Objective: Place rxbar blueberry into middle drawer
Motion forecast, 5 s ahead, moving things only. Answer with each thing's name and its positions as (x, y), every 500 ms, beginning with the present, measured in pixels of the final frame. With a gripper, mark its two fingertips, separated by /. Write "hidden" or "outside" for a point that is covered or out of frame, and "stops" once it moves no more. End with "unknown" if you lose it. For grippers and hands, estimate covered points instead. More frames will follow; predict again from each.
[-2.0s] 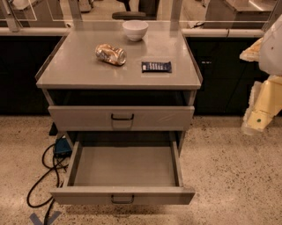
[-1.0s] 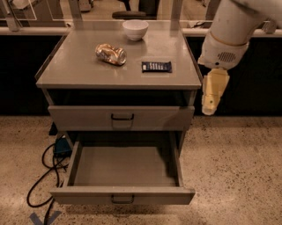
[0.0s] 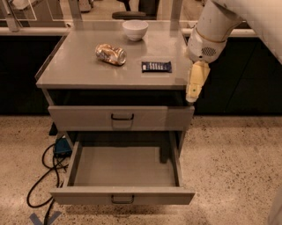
robot gripper: (190, 101)/(186, 54) (189, 97)/(185, 51) (182, 94)/(177, 54) (180, 89)/(177, 51) (173, 80)/(173, 42) (170, 74)/(172, 35) (170, 74)/(172, 36) (164, 78)/(169, 43) (162, 80)/(166, 45) (156, 82)/(160, 49) (155, 83)/(159, 50)

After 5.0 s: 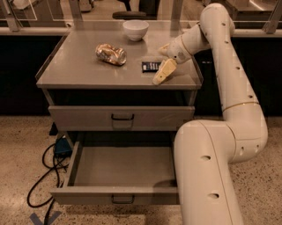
dark blue rxbar snack bar: (156, 67) (156, 67) (156, 68) (157, 67) (159, 65) (161, 62) (182, 44) (212, 22) (222, 14) (225, 28) (244, 45)
robot gripper: (155, 83)/(159, 50) (154, 83)/(157, 54) (154, 83)/(154, 57) (154, 81)/(153, 59) (156, 74)/(156, 56) (158, 67)/(158, 54) (178, 47)/(181, 35) (207, 24)/(211, 11) (215, 17)/(220, 4) (219, 31)/(225, 14) (236, 49)/(241, 30)

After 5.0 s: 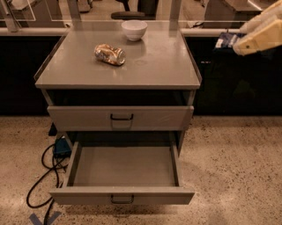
dark blue rxbar snack bar: (244, 45) (242, 58) (240, 71) (224, 88) (208, 106) (192, 125) (176, 146) (170, 176) (167, 188) (163, 186) (150, 176)
robot gripper: (236, 49)/(241, 30) (234, 62)/(239, 43) (232, 74)/(237, 56) (216, 94)/(222, 75) (199, 111)/(207, 91) (183, 129)/(192, 110) (168, 150)/(175, 132) (161, 180)/(168, 164) (159, 192)/(165, 176) (154, 190)/(160, 175) (143, 180)/(148, 166)

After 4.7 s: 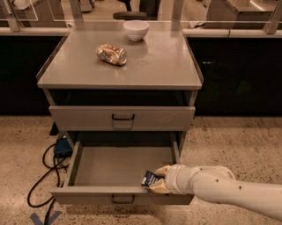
dark blue rxbar snack bar: (158, 183) (145, 172) (140, 168) (139, 163) (138, 151) (134, 149) (135, 151) (136, 156) (136, 157) (136, 164) (136, 166)
robot gripper: (150, 187)/(156, 172) (139, 177)/(145, 163) (134, 172)/(140, 159) (133, 167)/(139, 154) (132, 154)/(139, 143) (129, 151)/(135, 141) (130, 152)/(135, 143) (131, 156)/(137, 147) (131, 156)/(137, 148) (131, 165)/(137, 156) (131, 166)/(137, 157)

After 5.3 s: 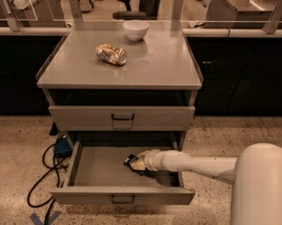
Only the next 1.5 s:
robot gripper: (130, 165)/(137, 156) (132, 164)/(138, 154) (130, 167)/(144, 150) (128, 171)/(149, 146)

